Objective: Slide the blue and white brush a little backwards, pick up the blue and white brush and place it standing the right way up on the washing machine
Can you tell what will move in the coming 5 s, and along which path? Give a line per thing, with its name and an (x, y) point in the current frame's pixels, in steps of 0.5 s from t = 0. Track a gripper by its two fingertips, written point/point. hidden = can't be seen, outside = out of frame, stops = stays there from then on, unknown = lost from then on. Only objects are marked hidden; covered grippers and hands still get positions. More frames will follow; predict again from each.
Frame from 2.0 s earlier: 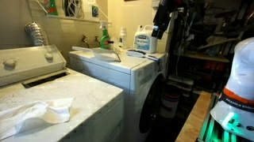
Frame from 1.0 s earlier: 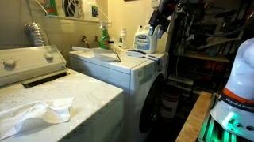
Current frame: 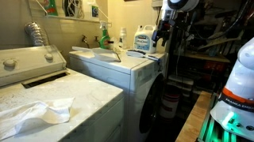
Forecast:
blue and white brush: (141, 55) (141, 55) (141, 55) (141, 55) (141, 55) (142, 55) (143, 55) (144, 55) (145, 56) (147, 56) (148, 56)
gripper: (162, 46)/(155, 47) (161, 46)/(154, 47) (156, 48)/(150, 50) (150, 52)/(146, 53) (148, 55)/(144, 55) (146, 57)/(144, 58) (147, 57)/(146, 58) (150, 58)/(149, 58) (155, 59)/(153, 60) (158, 57)/(153, 59) (158, 56)/(153, 59)

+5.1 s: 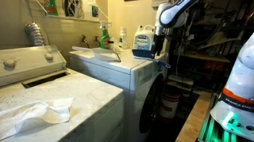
gripper: (158, 56)/(153, 59) (161, 57)/(157, 60) (167, 56)/(163, 60) (166, 56)/(162, 61) (170, 59)/(164, 68) (170, 55)/(166, 67) (168, 55)/(165, 67) (164, 57)/(163, 68) (165, 57)/(164, 68) (166, 57)/(164, 68) (165, 56)/(163, 66)

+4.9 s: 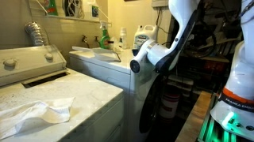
blue and white brush: (148, 56) (148, 56) (147, 56) (146, 52) (145, 48) (145, 45) (147, 47) (147, 48) (144, 51) (141, 52) (140, 52)
gripper: (166, 56)/(164, 67) (164, 56)/(162, 65) (163, 58)/(162, 62) (163, 55)/(162, 59) (164, 48)/(163, 52) (161, 46)/(160, 50) (160, 44)/(159, 47) (158, 44)/(157, 46) (156, 48)/(155, 49) (154, 49)/(153, 50) (154, 50)/(153, 49)

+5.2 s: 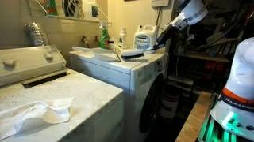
blue and white brush: (139, 53) (140, 53) (140, 53) (139, 48) (139, 42) (140, 44) (140, 49) (138, 51) stops
gripper: (154, 50)/(154, 49) (156, 51)/(156, 49) (156, 51)/(156, 49) (153, 47)/(153, 44) (155, 41)/(155, 37) (155, 43)/(155, 40) (152, 50)/(152, 47) (152, 51)/(150, 45) (154, 54)/(151, 44) (158, 50)/(154, 42) (165, 40)/(161, 34)

